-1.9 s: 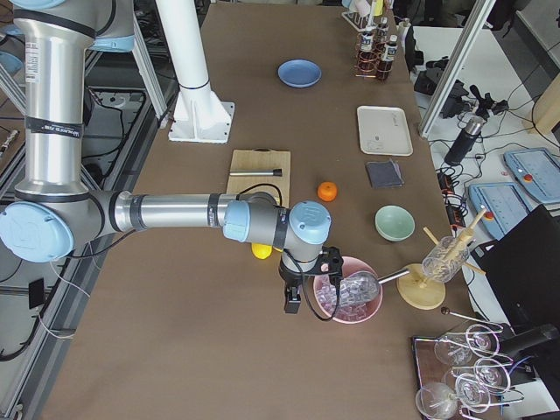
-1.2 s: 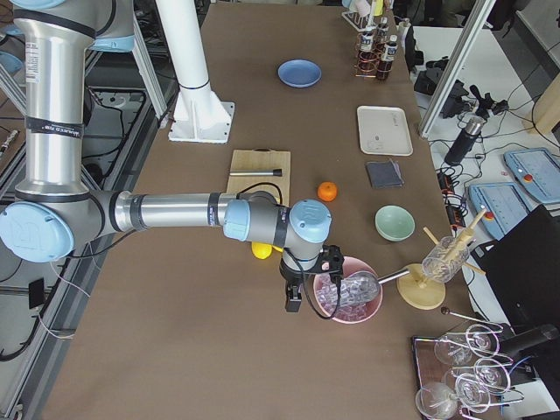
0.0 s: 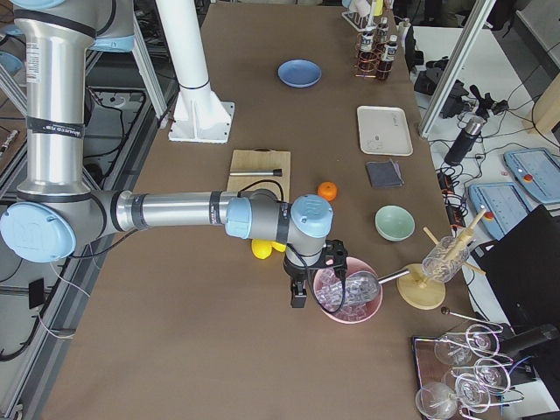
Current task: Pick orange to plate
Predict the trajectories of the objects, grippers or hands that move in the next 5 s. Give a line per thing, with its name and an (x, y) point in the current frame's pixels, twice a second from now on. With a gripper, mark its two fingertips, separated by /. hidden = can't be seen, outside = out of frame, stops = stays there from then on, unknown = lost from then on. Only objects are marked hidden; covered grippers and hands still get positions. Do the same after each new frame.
blue plate: (299, 73) (299, 73) (299, 73) (299, 73) (299, 73) (299, 73) (300, 74) (302, 76) (305, 82) (315, 101) (319, 112)
robot's left gripper: outside outside outside (320, 6)/(317, 10) (311, 35)/(310, 39) (303, 56)/(303, 60) (303, 62)/(303, 67) (303, 66)/(303, 67) (307, 68)/(307, 68) (315, 88)/(316, 88) (316, 104)/(316, 105)
robot's right gripper: (293, 272)/(295, 303) (294, 272)/(296, 302) (307, 263)/(314, 293) (319, 240)/(323, 269) (324, 213)/(325, 238) (324, 205)/(325, 228) stops

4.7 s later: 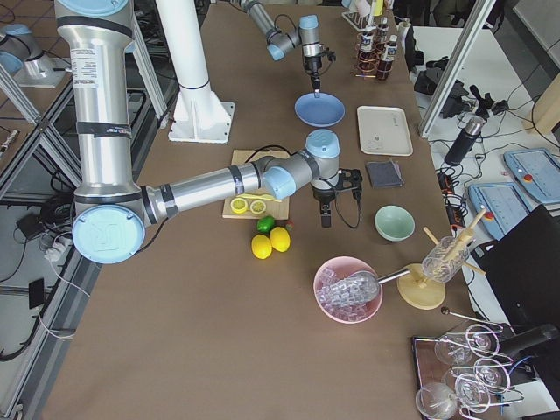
orange: hidden hidden hidden (327, 191) (327, 191) (327, 191) (327, 191) (327, 191) (327, 191) (324, 164) (320, 137)
blue plate: (319, 109) (318, 114) (317, 118) (315, 122) stops
robot's left gripper: (316, 98)/(316, 98) (314, 106)/(314, 106) (313, 104)/(314, 106) (328, 73)/(330, 78) (338, 26)/(337, 35) outside/(328, 4) outside/(314, 1) stops
robot's right gripper: (326, 203)/(327, 226) (326, 203)/(327, 225) (326, 200)/(328, 223) (331, 192)/(333, 213) (333, 182)/(335, 202) (333, 174)/(336, 194) (334, 174)/(336, 192) (329, 181)/(331, 198) (326, 184)/(328, 200) (325, 174)/(327, 187) (322, 131)/(321, 142)

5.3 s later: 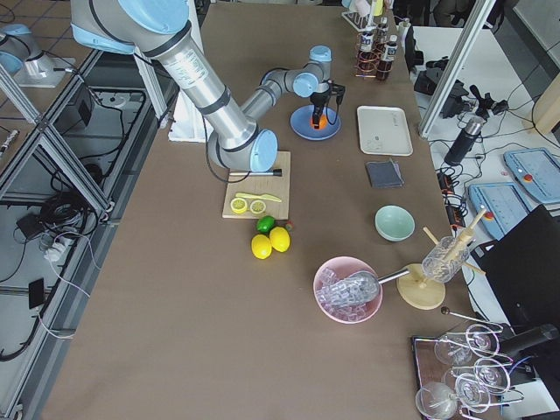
robot's right gripper: (319, 118)/(317, 129) (314, 115)/(311, 124) (315, 114)/(312, 125) (326, 106)/(323, 119) (345, 126)/(346, 142) (349, 187)/(357, 207) (326, 255)/(336, 281) (302, 283)/(308, 313) (294, 288)/(298, 319) stops

